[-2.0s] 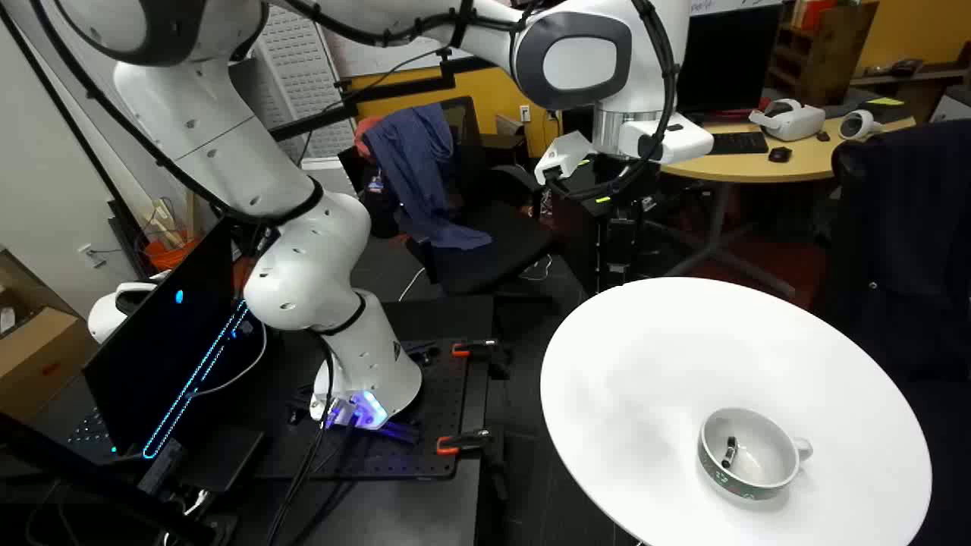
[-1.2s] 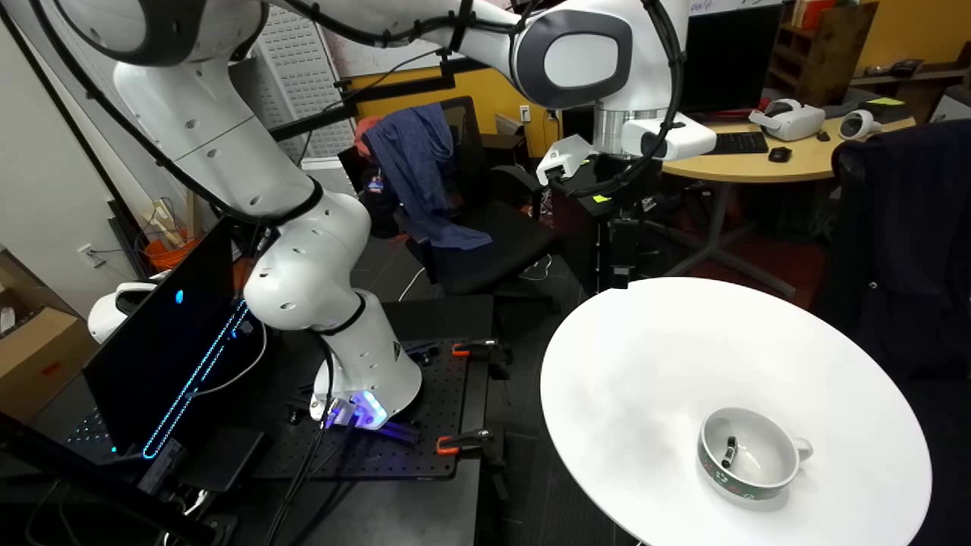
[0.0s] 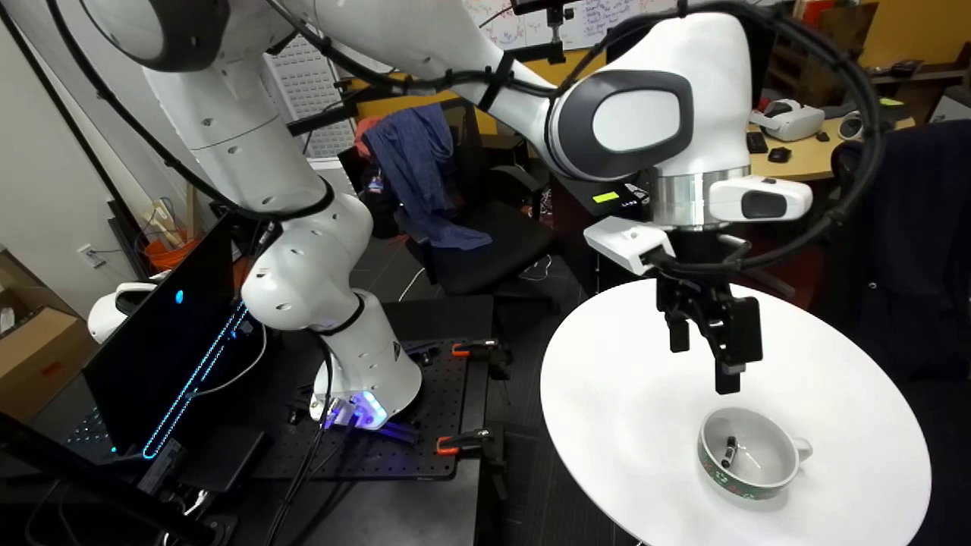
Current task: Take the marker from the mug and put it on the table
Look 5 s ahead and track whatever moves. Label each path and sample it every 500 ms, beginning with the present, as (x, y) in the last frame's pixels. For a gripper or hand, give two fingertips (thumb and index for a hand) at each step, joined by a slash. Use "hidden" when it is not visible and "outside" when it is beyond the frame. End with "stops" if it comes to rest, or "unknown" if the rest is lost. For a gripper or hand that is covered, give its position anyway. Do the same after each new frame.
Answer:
gripper: (729, 390)/(683, 352) (731, 428)/(673, 385) (735, 441)/(674, 397) (741, 452)/(680, 406) (751, 448)/(692, 403) (748, 457)/(694, 409) (773, 472)/(715, 422) (777, 468)/(734, 432) (769, 467)/(731, 434) (753, 464)/(720, 433) (752, 466)/(722, 437)

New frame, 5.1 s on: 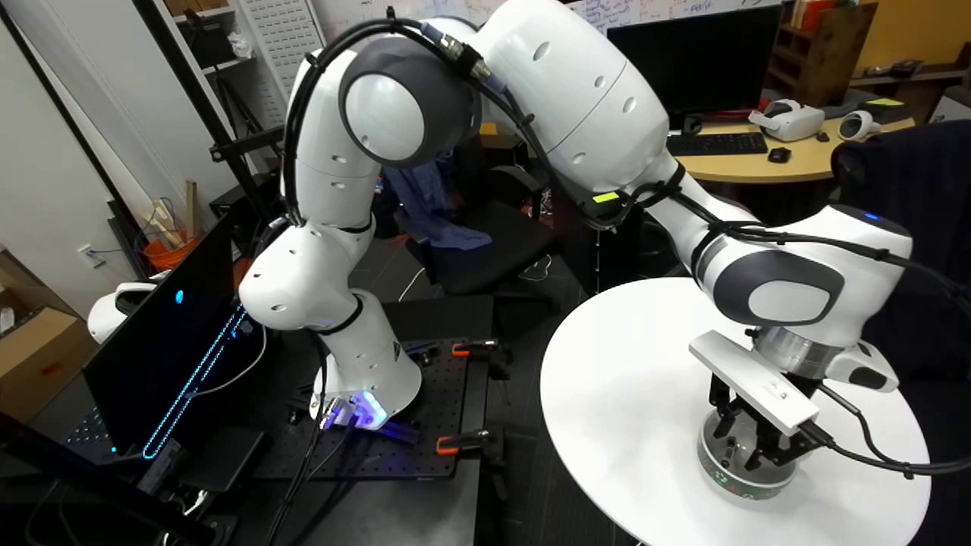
black and white marker: (730, 452) (730, 452) (732, 453) (737, 443) (743, 408) (748, 373) (748, 345) (730, 339) (712, 332) stops
human hand: outside outside outside outside outside outside (21, 346)/(29, 350) (28, 340)/(37, 345) (34, 334)/(45, 340) stops
gripper: (752, 467)/(722, 437) (748, 475)/(721, 447) (739, 465)/(733, 459) (746, 461)/(740, 455) (759, 441)/(752, 435) (766, 394)/(757, 389) (736, 335)/(730, 332) (707, 313)/(703, 310) (713, 318)/(693, 307) (719, 313)/(686, 294) (723, 297)/(694, 277)

